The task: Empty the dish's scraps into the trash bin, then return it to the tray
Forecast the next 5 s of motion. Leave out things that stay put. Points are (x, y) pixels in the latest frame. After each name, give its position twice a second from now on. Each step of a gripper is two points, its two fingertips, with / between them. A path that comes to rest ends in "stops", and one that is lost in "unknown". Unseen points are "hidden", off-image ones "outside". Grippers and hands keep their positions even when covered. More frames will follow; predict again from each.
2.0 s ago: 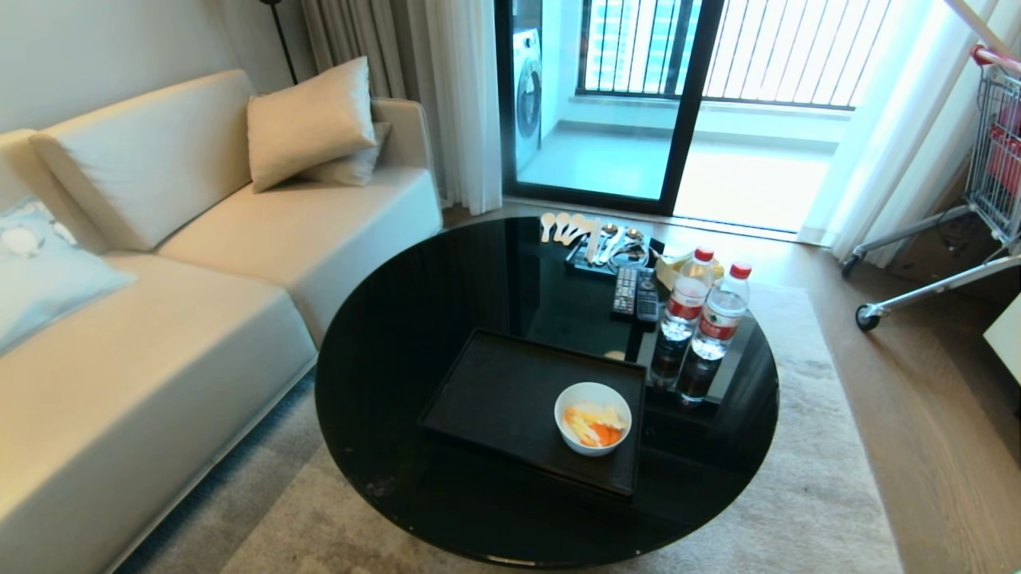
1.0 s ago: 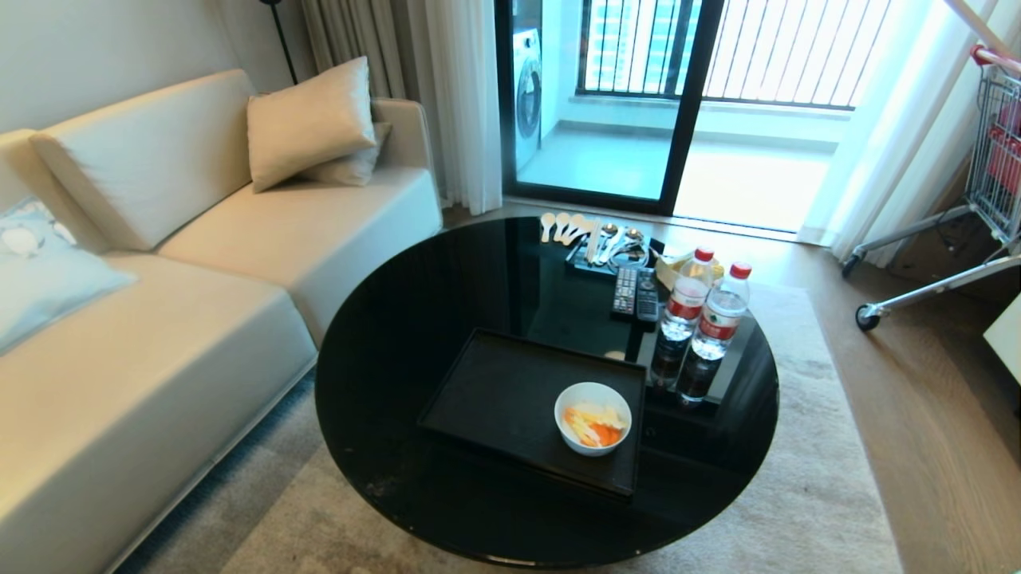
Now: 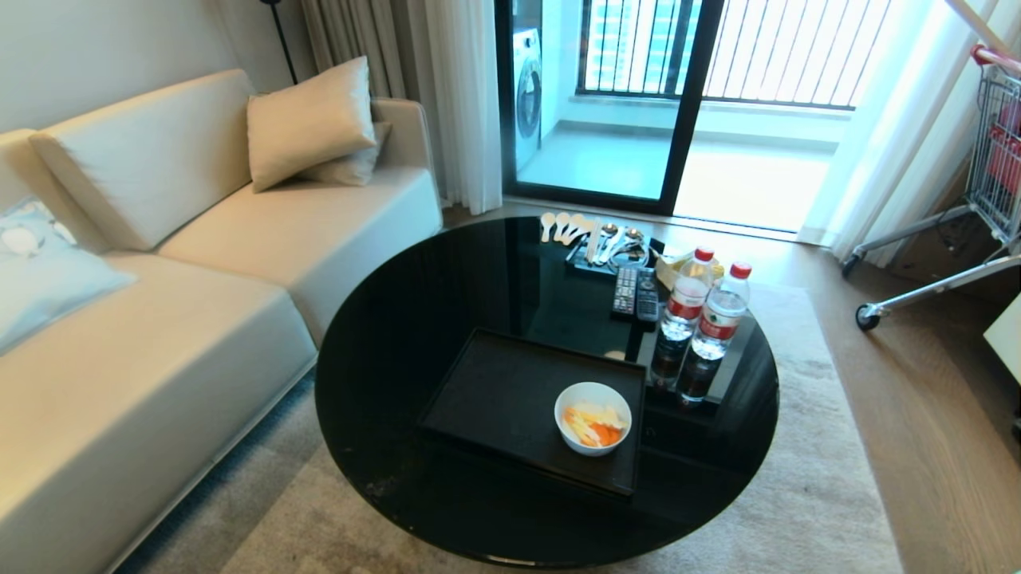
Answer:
robot's right gripper: (995, 422)/(997, 420) (800, 302)/(801, 301) (669, 315)/(670, 314) (638, 373)/(667, 361) (635, 412)/(684, 399) (626, 420)/(682, 407) (612, 417)/(670, 402) (604, 406)/(662, 392) (606, 411)/(664, 397) (613, 409)/(671, 398) (613, 410)/(672, 402)

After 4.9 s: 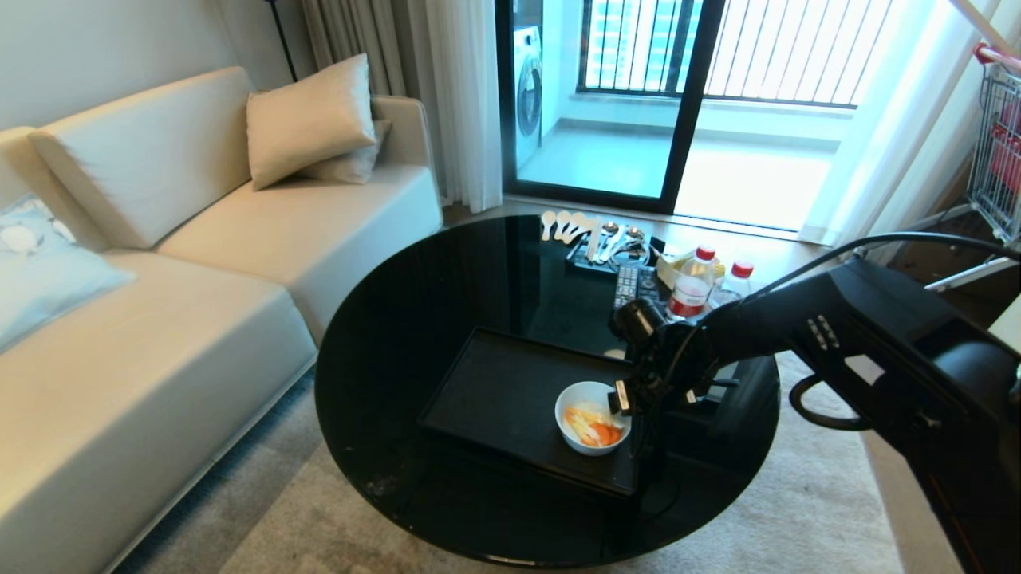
white bowl with food scraps: (594, 418) (595, 417) (603, 414) (611, 410) (609, 410) (618, 414) (626, 394) (659, 379) (745, 411) (849, 480) (897, 536)
robot's right gripper: (613, 410)/(671, 401) (614, 414)/(672, 406) (624, 411)/(657, 406) (640, 409)/(641, 409) (642, 410)/(644, 410) (654, 414)/(655, 415) (661, 401)/(663, 402) (694, 381)/(695, 382) (791, 424)/(794, 425) (898, 500)/(901, 501) (949, 565)/(952, 566)

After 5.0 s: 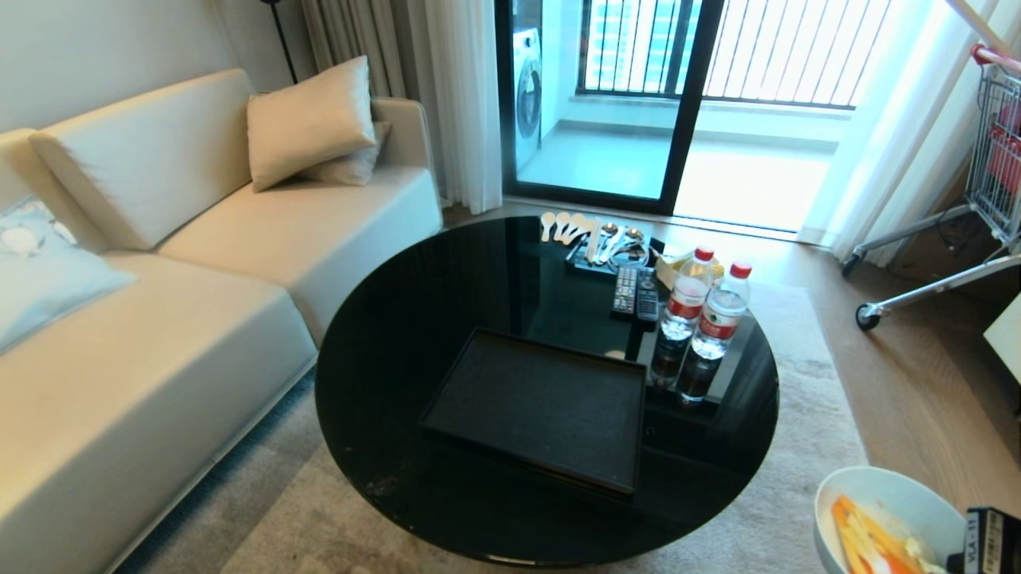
white bowl with food scraps: (897, 536) (916, 545) (935, 554) (952, 563) (952, 567) (957, 569) stops
robot's right gripper: (949, 565)/(952, 566) outside outside outside outside outside outside outside outside outside outside

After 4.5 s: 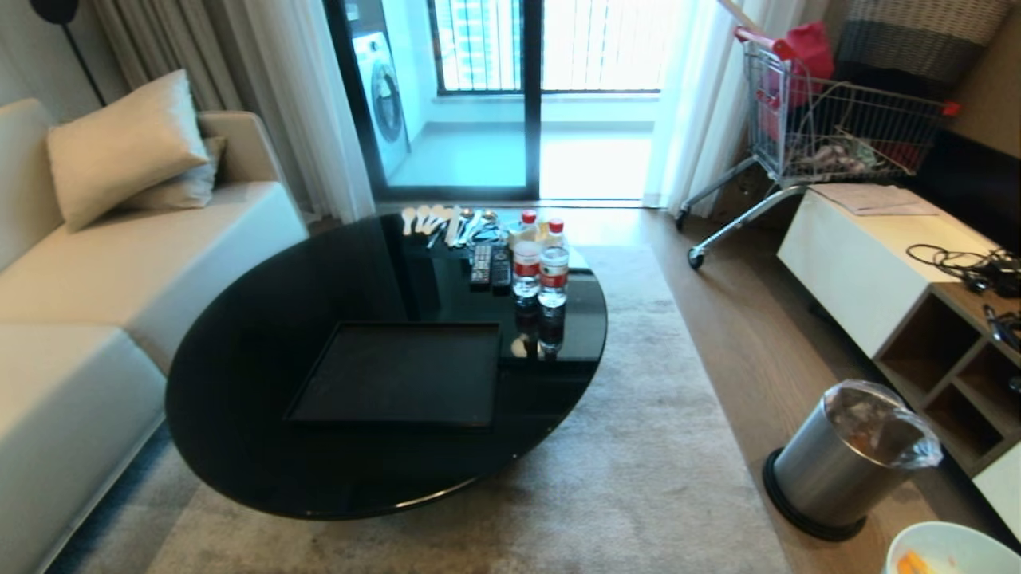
white bowl with food scraps: (959, 569) (961, 571) (964, 572) (964, 571) (970, 569) (979, 572) stops

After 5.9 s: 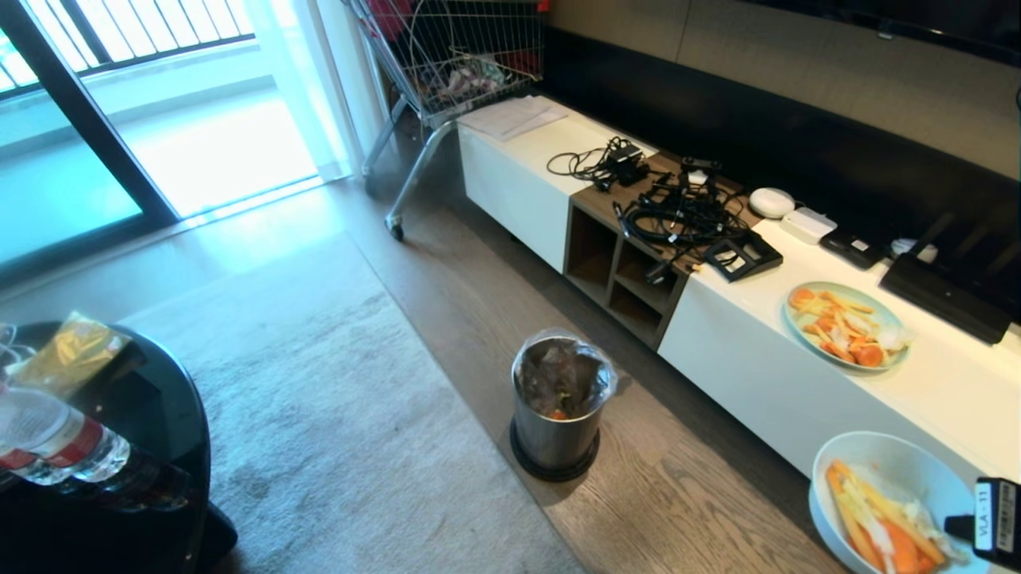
white bowl with food scraps: (900, 509) (856, 457) (823, 418) (804, 390) (772, 330) (759, 290) (749, 285) (726, 276) (687, 259) (666, 246) (642, 230)
robot's right gripper: (944, 524)/(947, 525) (884, 456)/(887, 457) (865, 436)/(868, 437) (843, 406)/(845, 407) (811, 346)/(813, 347) (794, 303)/(796, 304) (794, 303)/(796, 304) (766, 277)/(767, 277) (724, 256)/(726, 255) (702, 234)/(704, 234) (682, 208)/(684, 207)

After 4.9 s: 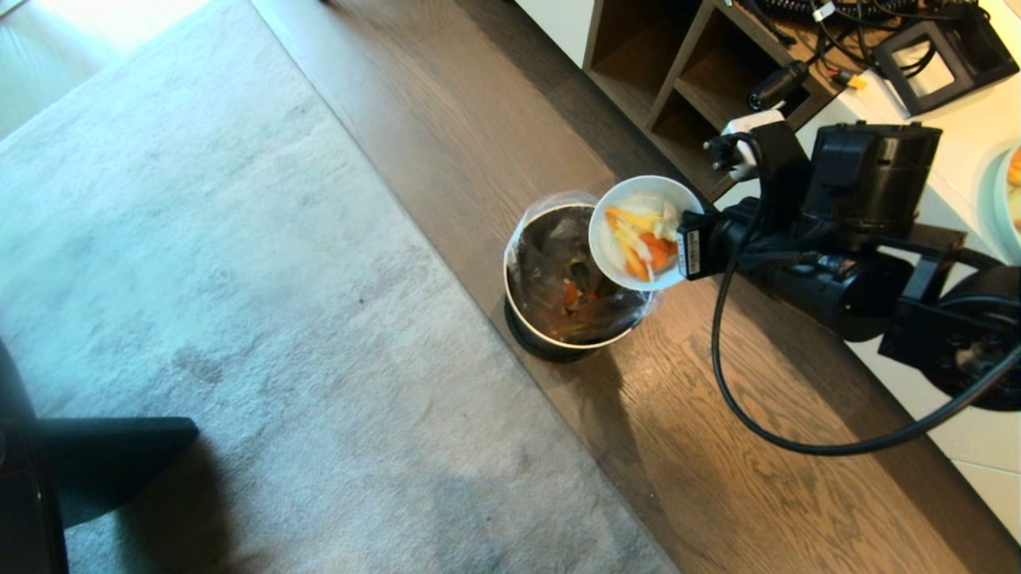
white bowl with food scraps: (646, 233) (633, 227) (621, 234) (609, 245) (605, 249) (606, 246) (612, 246) (617, 243) (604, 199) (603, 191) (614, 214)
robot's right gripper: (686, 216)/(688, 216) (675, 205)/(677, 204) (657, 202)/(659, 200) (654, 211)/(655, 210) (634, 213)/(635, 211) (629, 208)/(631, 207) (622, 208)/(623, 206) (628, 211)/(629, 209) (618, 164)/(619, 162) (627, 157)/(628, 155) (637, 171)/(639, 169)

